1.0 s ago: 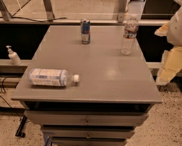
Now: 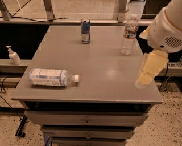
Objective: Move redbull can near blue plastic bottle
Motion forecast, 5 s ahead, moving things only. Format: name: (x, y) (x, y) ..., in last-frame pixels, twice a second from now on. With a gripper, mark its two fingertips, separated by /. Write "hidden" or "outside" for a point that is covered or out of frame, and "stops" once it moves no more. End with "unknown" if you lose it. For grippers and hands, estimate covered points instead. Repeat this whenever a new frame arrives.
robot gripper: (138, 86)/(140, 36) (106, 88)/(115, 41) (88, 85)/(101, 42) (87, 83)/(101, 42) (86, 76)/(103, 42) (81, 61)/(98, 33) (76, 45)/(94, 25) (72, 38)/(87, 21) (73, 33)/(85, 21) (76, 31)/(86, 21) (79, 29)/(87, 22)

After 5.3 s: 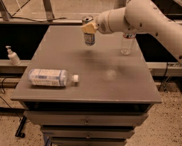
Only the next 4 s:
Red Bull can: (89, 31) (83, 44) (78, 58) (73, 62) (71, 64) (70, 63) stops
robot gripper: (82, 28)/(87, 23) (76, 42)/(82, 35) (70, 55)/(77, 46) (65, 61)/(72, 50) (64, 64)/(69, 52) (62, 69)/(70, 48) (61, 74)/(71, 43) (62, 78)/(73, 40) (78, 80)/(90, 43)

